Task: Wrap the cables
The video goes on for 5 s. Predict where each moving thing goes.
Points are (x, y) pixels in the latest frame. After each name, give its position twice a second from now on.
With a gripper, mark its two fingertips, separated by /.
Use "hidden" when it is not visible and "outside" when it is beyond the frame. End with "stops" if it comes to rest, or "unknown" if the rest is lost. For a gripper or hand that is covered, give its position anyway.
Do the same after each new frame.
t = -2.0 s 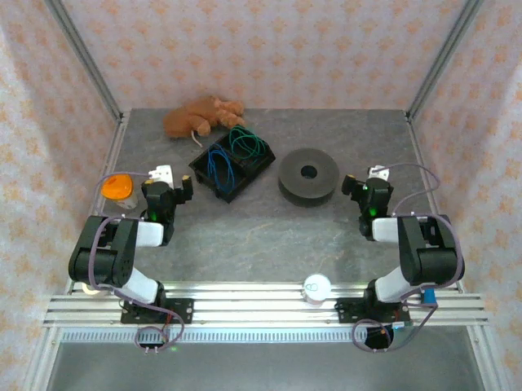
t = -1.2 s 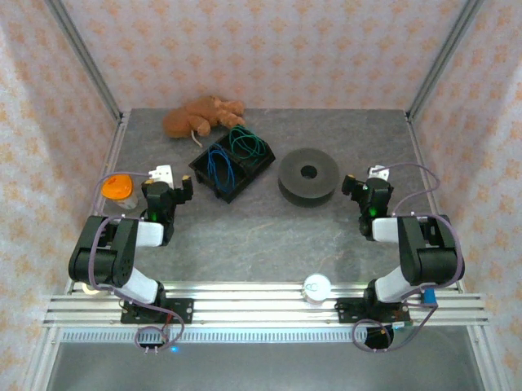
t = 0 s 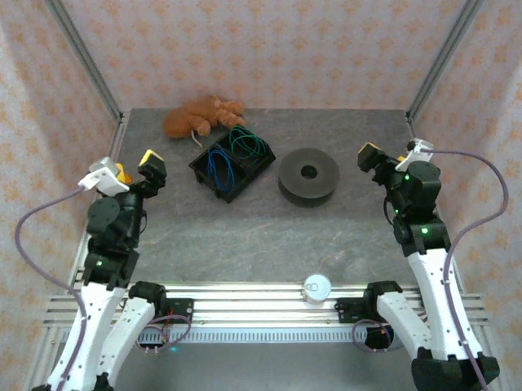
green cable: (246, 143) (246, 143) (246, 143) (246, 143) (246, 143) (247, 143) (247, 142) (243, 133) (235, 126) (229, 135) (228, 137)
robot's left gripper: (121, 164)/(151, 152) (154, 179)/(175, 160) (177, 196)/(198, 178) (175, 199)/(196, 181) (178, 200)/(199, 182) (179, 200)/(199, 182) (177, 197)/(196, 179) (169, 192)/(189, 175) (164, 182)/(181, 165) (175, 158)/(179, 144) (193, 153)/(197, 143)
robot's right gripper: (369, 146)/(398, 158) (337, 171)/(356, 183) (292, 158)/(301, 160) (259, 150)/(264, 150) (232, 147)/(240, 149) (229, 137)/(237, 140) (234, 137)/(234, 137) (228, 115)/(228, 115) (209, 120)/(209, 120) (211, 123)/(211, 123) (210, 124)/(210, 124)

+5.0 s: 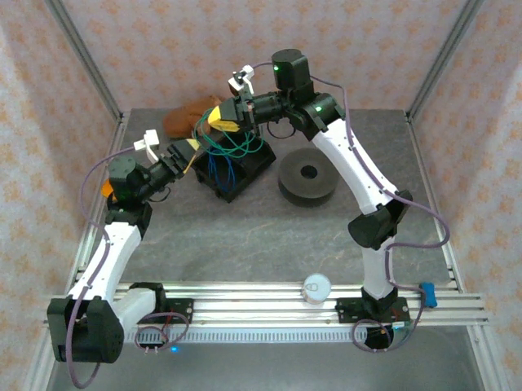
green cable: (228, 137) (229, 141) (230, 144) (229, 148) (225, 151) (228, 148) (227, 152) (238, 151) (268, 150) (264, 146) (259, 144)
robot's left gripper: (193, 152)/(197, 143) (198, 146)/(202, 140) (208, 142)/(210, 138) (211, 143)/(209, 142) (218, 146)/(217, 146) (208, 149)/(208, 149) (190, 156)/(190, 156) (190, 148)/(193, 146) (192, 163)/(201, 157) (199, 163)/(206, 160) (219, 166)/(227, 162)
robot's right gripper: (210, 124)/(210, 124) (209, 128)/(209, 128) (206, 132)/(206, 132) (205, 132)/(205, 132) (201, 134)/(201, 134) (218, 133)/(218, 133) (241, 138)/(241, 138) (263, 139)/(263, 139) (256, 132)/(256, 132) (256, 129)/(256, 129) (254, 124)/(254, 124)

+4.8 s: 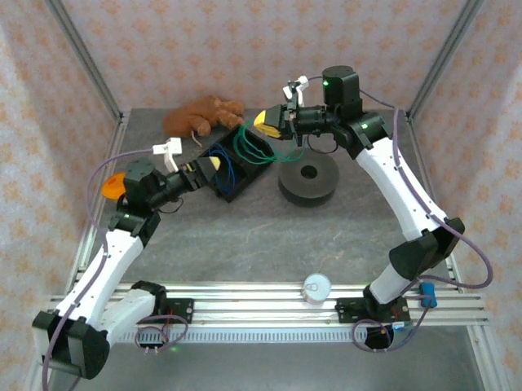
green cable: (263, 145) (254, 143) (259, 147) (260, 148) (257, 148) (253, 147) (248, 145) (243, 142) (254, 158) (274, 165) (273, 165)
robot's left gripper: (210, 163)/(218, 160) (228, 162)/(235, 160) (233, 159)/(238, 157) (235, 157)/(235, 157) (235, 157)/(235, 157) (209, 156)/(210, 156) (204, 153)/(204, 153) (205, 136)/(205, 136) (210, 120)/(211, 119) (190, 129)/(206, 117) (210, 130)/(229, 131)
robot's right gripper: (256, 125)/(256, 125) (249, 125)/(249, 125) (245, 126)/(245, 126) (245, 127)/(245, 127) (245, 127)/(245, 127) (275, 122)/(275, 122) (281, 129)/(281, 129) (263, 150)/(263, 150) (246, 175)/(246, 175) (261, 160)/(261, 160) (259, 163)/(259, 163)

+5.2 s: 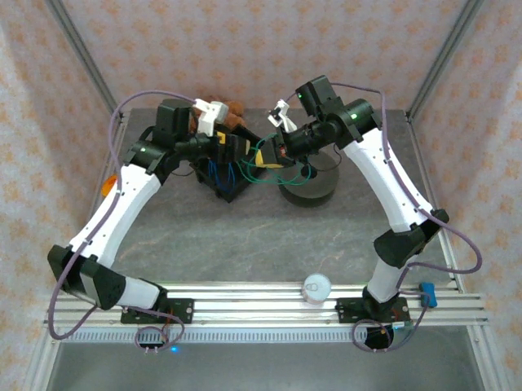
green cable: (272, 165) (272, 170) (275, 168) (259, 167) (243, 165) (231, 162) (234, 147) (241, 140) (245, 139) (239, 138) (241, 137)
robot's left gripper: (230, 139)/(247, 144) (242, 152)/(255, 159) (245, 151)/(256, 156) (254, 147)/(257, 148) (222, 135)/(222, 135) (176, 127)/(176, 126) (196, 108)/(196, 107) (218, 110)/(218, 110) (215, 110)/(216, 110) (216, 111)/(216, 111) (216, 115)/(217, 115)
robot's right gripper: (258, 164)/(258, 164) (257, 164)/(257, 164) (254, 162)/(254, 162) (252, 162)/(252, 162) (262, 173)/(262, 173) (275, 188)/(275, 188) (262, 152)/(278, 157) (241, 113)/(247, 120) (230, 109)/(235, 113) (224, 142)/(230, 146) (223, 145)/(230, 150)

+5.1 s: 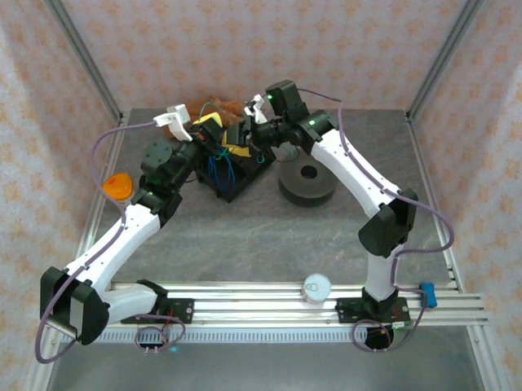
green cable: (241, 137) (242, 136) (242, 144) (245, 158) (243, 162) (240, 165) (236, 169) (232, 171) (228, 168) stops
robot's left gripper: (216, 114)/(217, 114) (217, 117)/(218, 117) (210, 139)/(224, 139) (193, 131)/(218, 133) (212, 131)/(229, 132) (224, 134)/(224, 134) (208, 138)/(230, 136) (206, 134)/(223, 132) (217, 130)/(218, 130) stops
robot's right gripper: (223, 145)/(230, 150) (230, 143)/(230, 143) (246, 138)/(246, 138) (245, 147)/(245, 147) (245, 152)/(245, 152) (242, 153)/(242, 153) (234, 158)/(234, 158) (228, 164)/(228, 164) (225, 167)/(225, 167) (226, 168)/(226, 168) (226, 175)/(233, 170)

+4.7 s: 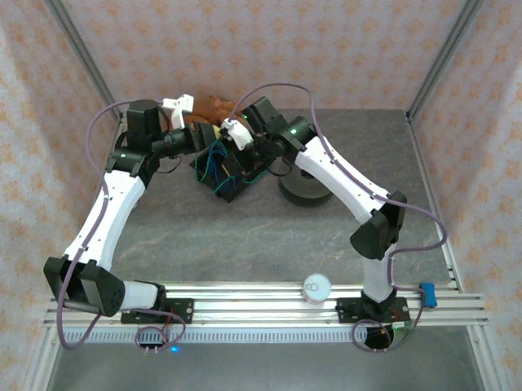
green cable: (228, 165) (229, 164) (230, 163) (231, 162) (229, 160) (230, 160) (241, 166) (245, 169) (239, 161) (241, 155) (245, 152)
robot's left gripper: (219, 132)/(219, 131) (221, 131)/(221, 130) (221, 132)/(222, 132) (220, 129)/(220, 129) (220, 126)/(220, 126) (214, 132)/(226, 125) (216, 130)/(234, 130) (240, 153)/(245, 154) (239, 152)/(240, 152) (236, 136)/(236, 135) (245, 137)/(246, 137)
robot's right gripper: (226, 170)/(228, 168) (227, 175)/(236, 168) (236, 148)/(253, 144) (235, 146)/(244, 146) (226, 164)/(233, 164) (236, 171)/(236, 171) (249, 174)/(249, 174) (251, 177)/(251, 177) (249, 176)/(259, 172) (271, 139)/(283, 140) (258, 135)/(268, 137)

